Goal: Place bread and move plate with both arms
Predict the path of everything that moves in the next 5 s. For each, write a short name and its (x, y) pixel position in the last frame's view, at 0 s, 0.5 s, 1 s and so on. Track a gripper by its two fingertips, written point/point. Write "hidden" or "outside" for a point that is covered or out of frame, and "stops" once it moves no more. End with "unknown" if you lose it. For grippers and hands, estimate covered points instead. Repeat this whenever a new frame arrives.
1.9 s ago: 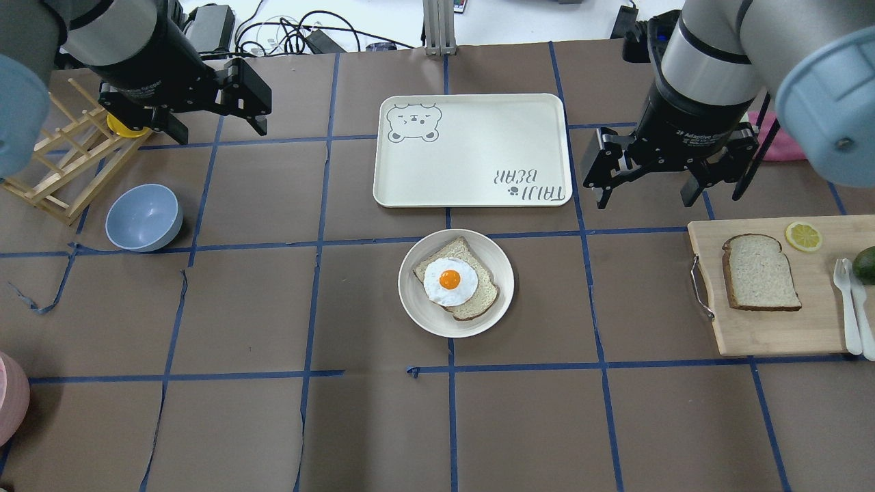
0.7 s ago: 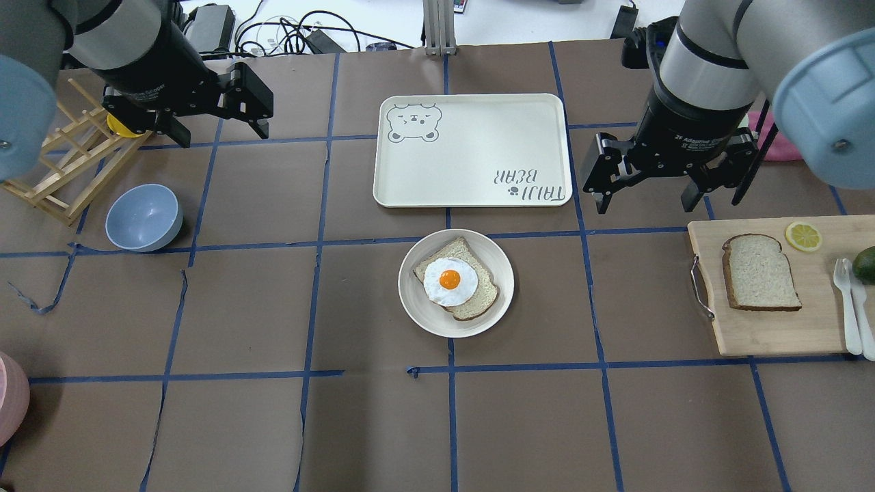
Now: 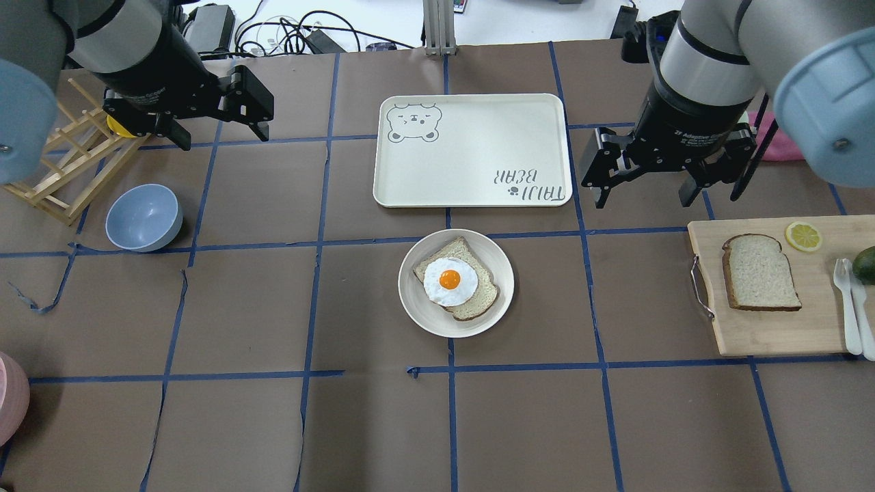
robot's right gripper: (600, 202)/(679, 201) (601, 198)/(680, 197) (603, 198)/(681, 198) (606, 197)/(682, 196) (659, 187)/(731, 191) (695, 206)/(747, 215) (702, 228)/(748, 237) (708, 239)/(747, 247) (713, 245)/(749, 252) (726, 250)/(736, 252) (736, 247)/(741, 248)

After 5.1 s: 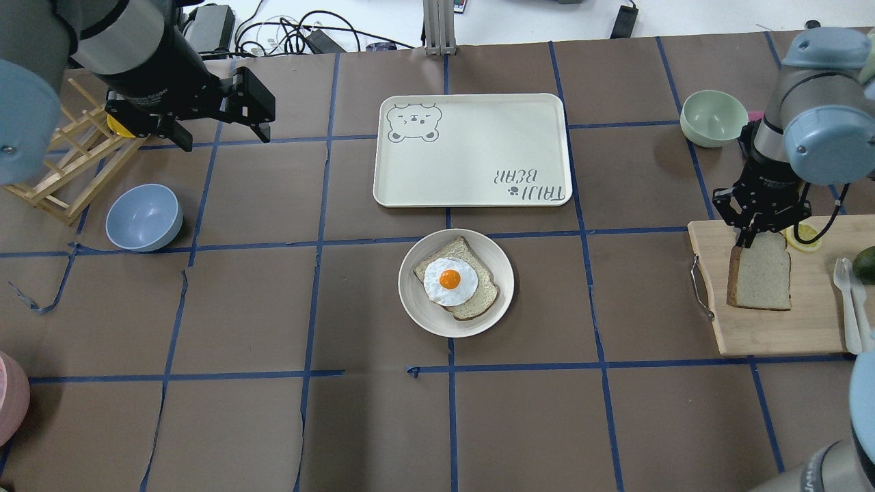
plain bread slice: (760, 269) (697, 232) (558, 228) (459, 262) (447, 282) (449, 285) stops
robot's left gripper: (193, 145)/(265, 136) (194, 145)/(265, 136) (194, 145)/(265, 136) (195, 145)/(266, 136) (194, 145)/(265, 136) (195, 145)/(266, 136) (195, 145)/(266, 136) (195, 144)/(266, 135) (210, 148)/(278, 139) (257, 186)/(318, 177) (321, 248)/(375, 244)
robot's right gripper: (739, 242)/(744, 243) (689, 196)/(692, 196) (550, 195)/(553, 195) (449, 230)/(451, 231) (439, 250)/(441, 251) (440, 252)/(444, 253) (427, 231)/(462, 247) (459, 170)/(515, 190) (503, 164)/(571, 172) (514, 172)/(582, 169) (520, 171)/(590, 164)

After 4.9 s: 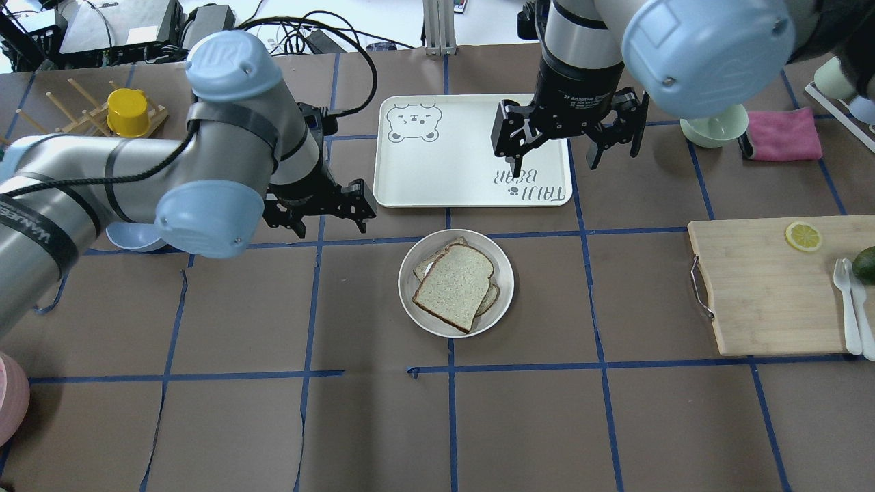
plain bread slice: (454, 287) (454, 287) (454, 287) (453, 286) (451, 275) (466, 245) (476, 195) (477, 164) (474, 141) (474, 148) (475, 153)
round cream plate: (455, 283) (455, 283) (455, 283) (454, 282) (452, 273) (461, 244) (471, 197) (472, 167) (470, 144) (470, 151) (471, 156)
bread slice with egg topping: (457, 279) (457, 279) (457, 279) (455, 278) (453, 269) (463, 241) (472, 194) (473, 164) (472, 141) (472, 148) (472, 153)
fried egg: hidden hidden hidden hidden hidden (458, 236) (464, 193) (466, 163) (465, 141) (465, 147) (465, 152)
robot's left gripper: (306, 232)/(362, 227) (344, 270)/(394, 267) (364, 280)/(411, 275) (383, 279)/(409, 276) (395, 277)/(399, 276) (405, 249)/(407, 248) (419, 207)/(422, 206) (414, 160)/(415, 160) (418, 150)/(420, 149) (420, 158)/(422, 157) (415, 160)/(424, 156)
robot's right gripper: (518, 172)/(588, 165) (533, 170)/(603, 161) (560, 160)/(631, 152) (570, 153)/(641, 147) (590, 157)/(659, 150) (590, 166)/(658, 159) (592, 166)/(659, 159) (600, 152)/(672, 147) stops

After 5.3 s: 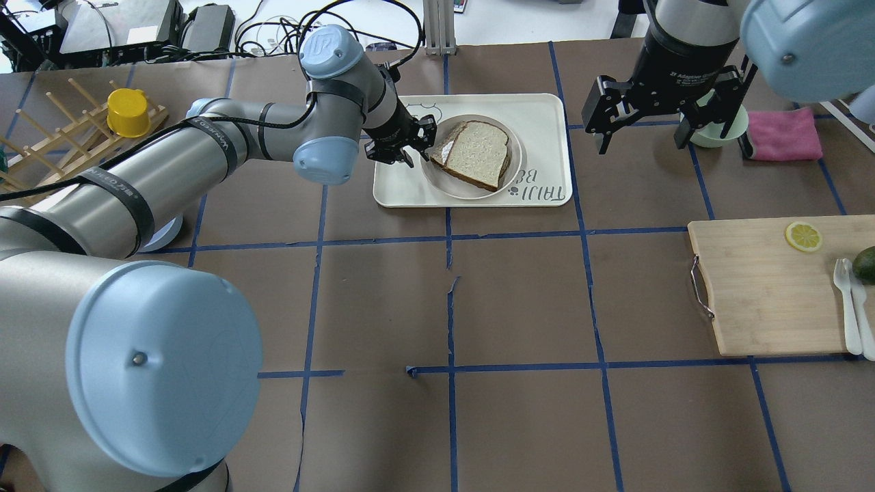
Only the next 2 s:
robot's left gripper: (397, 156)/(423, 145) (352, 149)/(405, 131) (307, 149)/(374, 131) (257, 162)/(332, 157) (244, 163)/(320, 161)

